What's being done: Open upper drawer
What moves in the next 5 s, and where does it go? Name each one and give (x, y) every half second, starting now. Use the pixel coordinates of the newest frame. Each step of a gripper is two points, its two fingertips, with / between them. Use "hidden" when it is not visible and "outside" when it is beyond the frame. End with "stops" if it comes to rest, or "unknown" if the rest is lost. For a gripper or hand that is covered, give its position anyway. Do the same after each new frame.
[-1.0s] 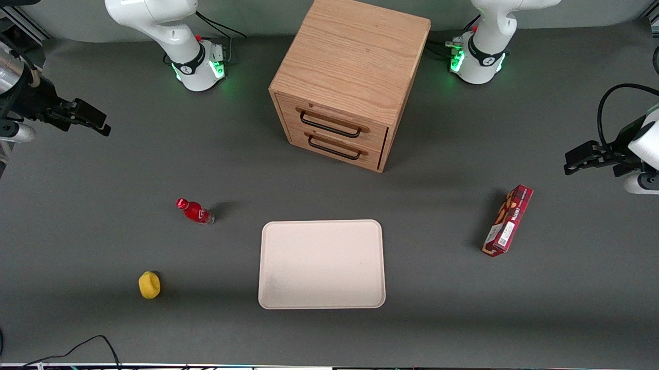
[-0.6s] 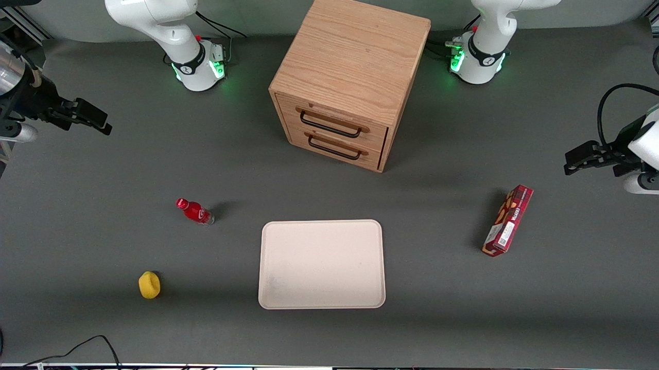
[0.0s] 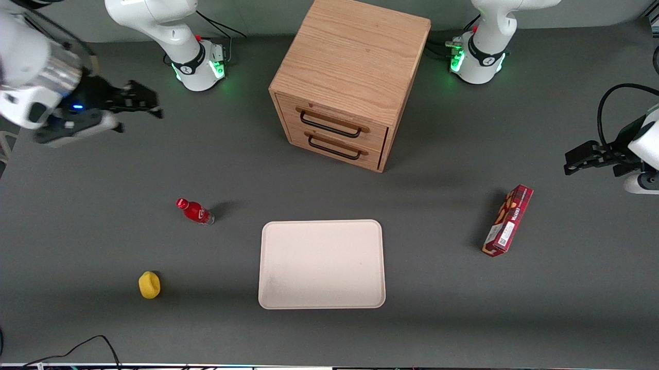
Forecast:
upper wooden drawer with black handle: (343, 88) (343, 88) (343, 88) (343, 88) (343, 88) (342, 91) (335, 110) (327, 129) (323, 140) (316, 157) (315, 158)
gripper: (124, 129)/(160, 115) (225, 129)/(248, 99) (286, 151)/(302, 121) (307, 152)/(321, 123) (317, 152)/(330, 123) (318, 156)/(331, 127) (312, 181)/(327, 153) (298, 199)/(313, 172) (290, 210)/(307, 184) (273, 230)/(291, 203) (252, 231)/(274, 198)

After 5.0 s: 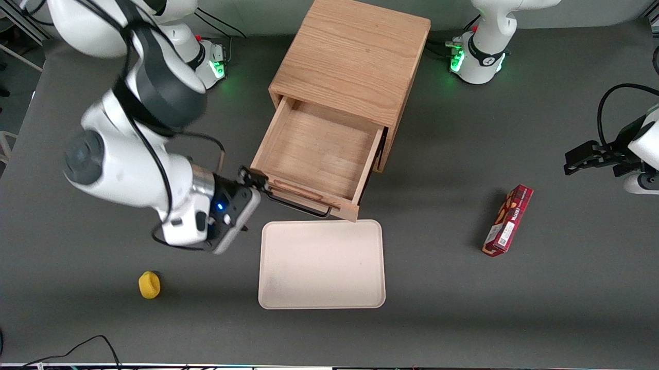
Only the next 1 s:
gripper: (246, 226)/(270, 194) (144, 171)/(182, 149) (112, 148)/(152, 142)

